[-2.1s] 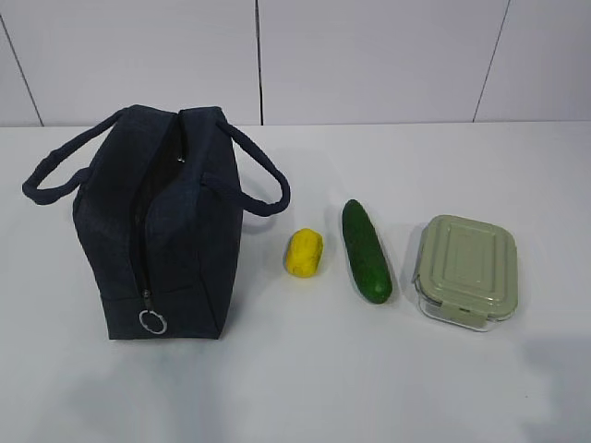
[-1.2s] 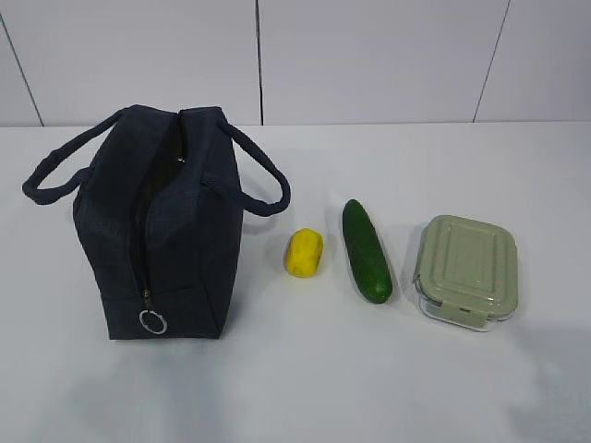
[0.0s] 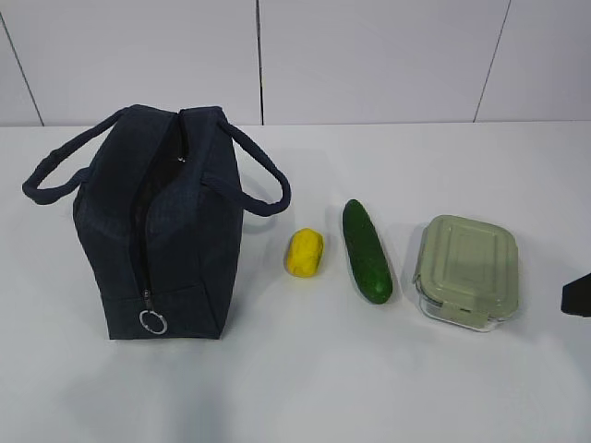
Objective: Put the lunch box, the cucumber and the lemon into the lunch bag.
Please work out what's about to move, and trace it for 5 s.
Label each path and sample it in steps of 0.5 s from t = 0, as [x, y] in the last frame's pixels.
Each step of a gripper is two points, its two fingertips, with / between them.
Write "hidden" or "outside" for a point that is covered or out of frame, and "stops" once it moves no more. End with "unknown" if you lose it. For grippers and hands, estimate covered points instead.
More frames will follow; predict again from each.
robot's right gripper: [566, 304]/outside [565, 242]/[583, 266] [557, 256]/[571, 277] [559, 253]/[588, 283] [535, 257]/[559, 295] [521, 254]/[539, 289] [510, 262]/[524, 298] [510, 251]/[524, 284] [494, 257]/[509, 288] [489, 266]/[503, 298] [489, 265]/[503, 297]

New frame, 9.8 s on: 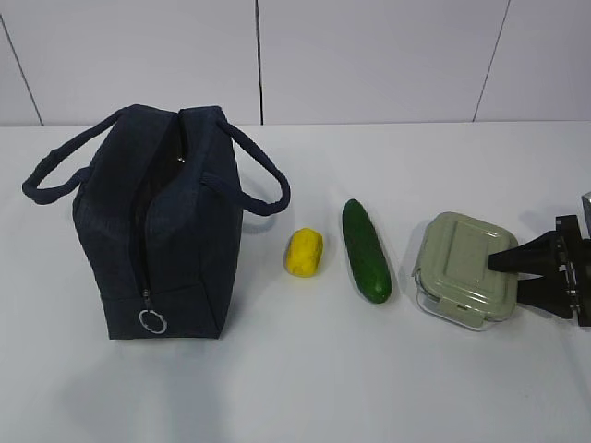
green-lidded glass lunch box: [465, 270] [465, 270] [465, 270] [471, 268] [460, 265] [466, 240] [476, 210] [487, 179] [468, 141] [399, 107] [346, 82]
robot's left gripper: outside outside outside outside outside outside outside outside outside outside outside/[29, 164]
robot's right gripper: [494, 268]/[503, 292] [494, 268]/[503, 291] [494, 268]/[503, 291] [501, 263]/[511, 285] [484, 261]/[495, 282] [490, 243]/[501, 265] [502, 210]/[513, 233] [515, 173]/[526, 198] [499, 138]/[508, 166] [422, 86]/[428, 118] [371, 30]/[377, 67]

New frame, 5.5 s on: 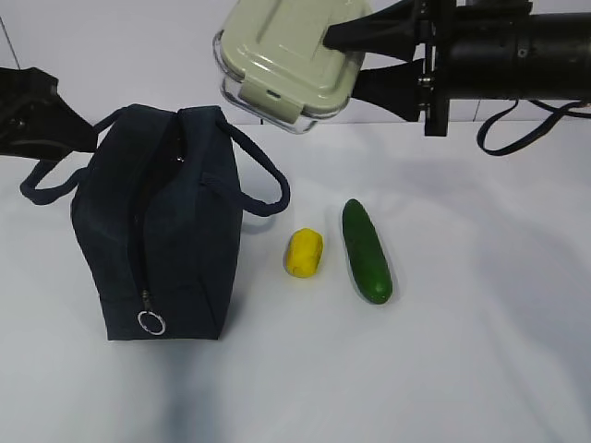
navy lunch bag: [159, 220] [161, 213] [164, 207] [141, 182] [119, 168] [144, 167] [148, 173] [166, 194] [169, 199] [170, 202] [172, 204]
green-lidded glass lunch box: [292, 55] [268, 69] [243, 82] [242, 128] [216, 158] [185, 139] [175, 152] [180, 177] [183, 188] [186, 196] [189, 205]
robot's left gripper: [66, 149]/[94, 142] [100, 179]/[112, 175] [133, 162]/[133, 162] [141, 109]/[142, 109] [150, 96]/[150, 96] [174, 107]/[174, 107] [188, 112]/[189, 111] [203, 136]/[203, 136] stops
robot's right gripper: [327, 43]/[334, 79] [273, 52]/[283, 85] [270, 79]/[281, 109] [273, 123]/[287, 147] [235, 157]/[250, 180] [201, 135]/[218, 156] [193, 141]/[209, 162] [201, 168]/[217, 186] [193, 177]/[210, 195] [188, 172]/[205, 193] [181, 166]/[201, 194]

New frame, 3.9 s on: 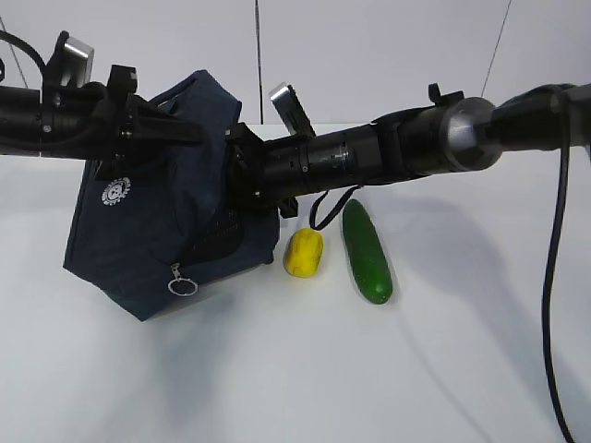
navy lunch bag: [169, 198] [170, 201] [171, 204] [173, 207] [150, 207] [126, 207] [97, 210] stops
green-lidded glass lunch box: [183, 186] [186, 195] [188, 203] [191, 212] hidden hidden hidden hidden hidden hidden hidden
robot's left gripper: [205, 138]/[205, 138] [205, 135]/[205, 135] [206, 135]/[206, 135] [188, 130]/[188, 129] [131, 137]/[131, 136] [86, 171]/[86, 171] [46, 177]/[46, 177] [23, 158]/[30, 149] outside/[3, 134] outside outside
robot's right gripper: [193, 177]/[210, 195] [191, 175]/[208, 196] [180, 168]/[201, 195] [190, 160]/[207, 188] [189, 153]/[210, 179] [237, 167]/[270, 179] [308, 173]/[346, 171] [326, 175]/[363, 168] [344, 174]/[380, 164] [350, 170]/[390, 164] [354, 184]/[395, 180]

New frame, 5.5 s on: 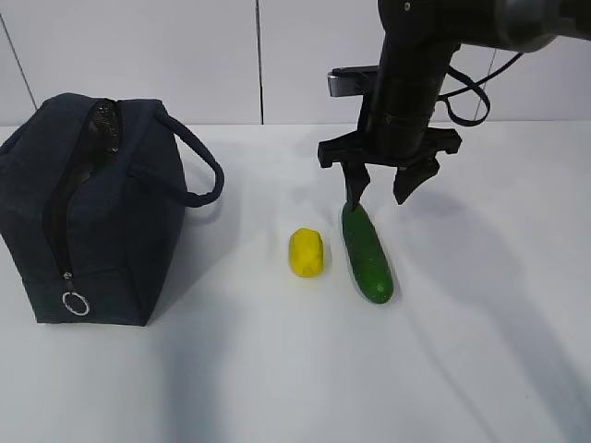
green cucumber: [367, 252] [367, 252] [367, 252] [367, 252] [367, 252] [367, 252] [369, 254] [375, 254] [372, 241] [340, 182] [255, 130]
robot's right gripper: [353, 204]/[393, 199] [352, 227]/[391, 221] [341, 213]/[379, 208] [340, 234]/[376, 229] [340, 241]/[375, 236] [345, 239]/[381, 233] [352, 260]/[387, 253] [357, 264]/[386, 258] [357, 251]/[383, 246] [325, 190]/[352, 189] [230, 132]/[257, 144]

